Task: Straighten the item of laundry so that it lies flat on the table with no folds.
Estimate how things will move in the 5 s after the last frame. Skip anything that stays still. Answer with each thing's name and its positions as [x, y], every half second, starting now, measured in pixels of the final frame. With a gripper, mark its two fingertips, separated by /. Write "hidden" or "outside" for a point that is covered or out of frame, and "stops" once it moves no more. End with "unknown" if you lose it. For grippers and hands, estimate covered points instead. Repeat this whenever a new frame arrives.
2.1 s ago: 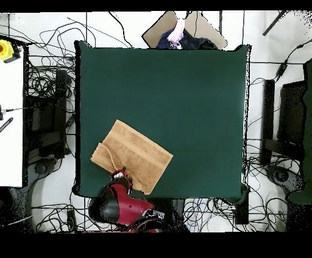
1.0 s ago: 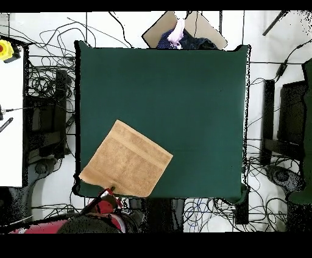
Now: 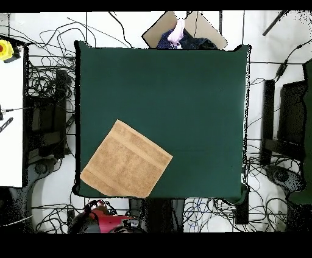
gripper: [104, 204]/[110, 211] [113, 206]/[118, 213] [124, 193]/[130, 200] [135, 184]/[140, 191] [146, 179]/[150, 187] [148, 174]/[153, 181] [149, 166]/[154, 173] [149, 157]/[153, 163] [145, 156]/[150, 162] stops

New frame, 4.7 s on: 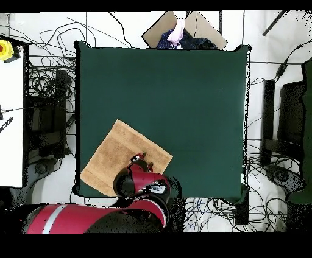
tan towel: [126, 163] [129, 161] [135, 157] [148, 148] [152, 145] stops
gripper: [146, 156]/[151, 162] [147, 155]/[153, 160] [155, 149]/[161, 154] [173, 136]/[179, 141] [179, 128]/[185, 133] [181, 122]/[188, 126] [181, 116]/[188, 120] [183, 132]/[190, 137] [178, 150]/[184, 157] [161, 160]/[167, 166] [146, 167]/[152, 172]

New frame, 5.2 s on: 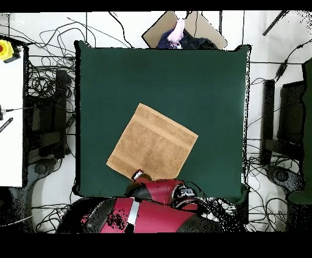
tan towel: [152, 145] [152, 146] [152, 146] [152, 146] [152, 147] [153, 156] [150, 178] [148, 181] [146, 180] stops
gripper: [143, 173]/[149, 178] [143, 176]/[149, 181] [143, 176]/[149, 181] [142, 172]/[148, 178] [148, 172]/[148, 172] [153, 182]/[153, 182] [144, 211]/[144, 211] [138, 209]/[138, 209] [138, 197]/[138, 197] [133, 180]/[138, 187] [133, 182]/[138, 189]

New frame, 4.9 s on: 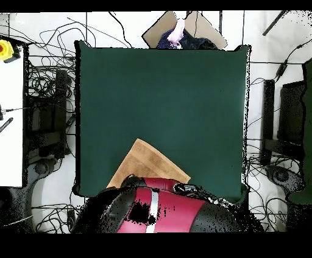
gripper: [133, 182]/[138, 189] [135, 183]/[140, 190] [141, 186]/[146, 193] [145, 175]/[150, 183] [147, 145]/[153, 151] [155, 151]/[160, 157] [158, 163]/[163, 170] [155, 166]/[160, 173] [154, 166]/[160, 173] [155, 166]/[158, 170] [155, 167]/[155, 167]

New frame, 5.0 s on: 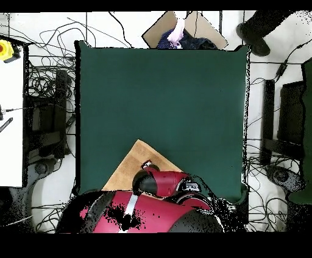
tan towel: [144, 180] [144, 180] [145, 180] [145, 179] [149, 177] [152, 175] [154, 172] [158, 166] [163, 155] [166, 144] [167, 140]
gripper: [155, 167]/[155, 167] [156, 167]/[156, 167] [156, 167]/[156, 167] [157, 166]/[157, 166] [161, 163]/[161, 163] [166, 159]/[166, 159] [166, 158]/[166, 158] [170, 148]/[170, 148] [172, 136]/[172, 136] [173, 122]/[173, 122] [173, 121]/[173, 121]

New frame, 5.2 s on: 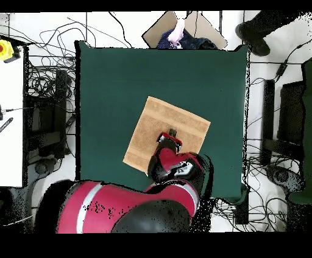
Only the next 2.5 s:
gripper: [174, 132]/[174, 132] [171, 150]/[171, 150] [164, 150]/[164, 150] [162, 150]/[162, 150] [164, 153]/[164, 153] [164, 153]/[164, 153]

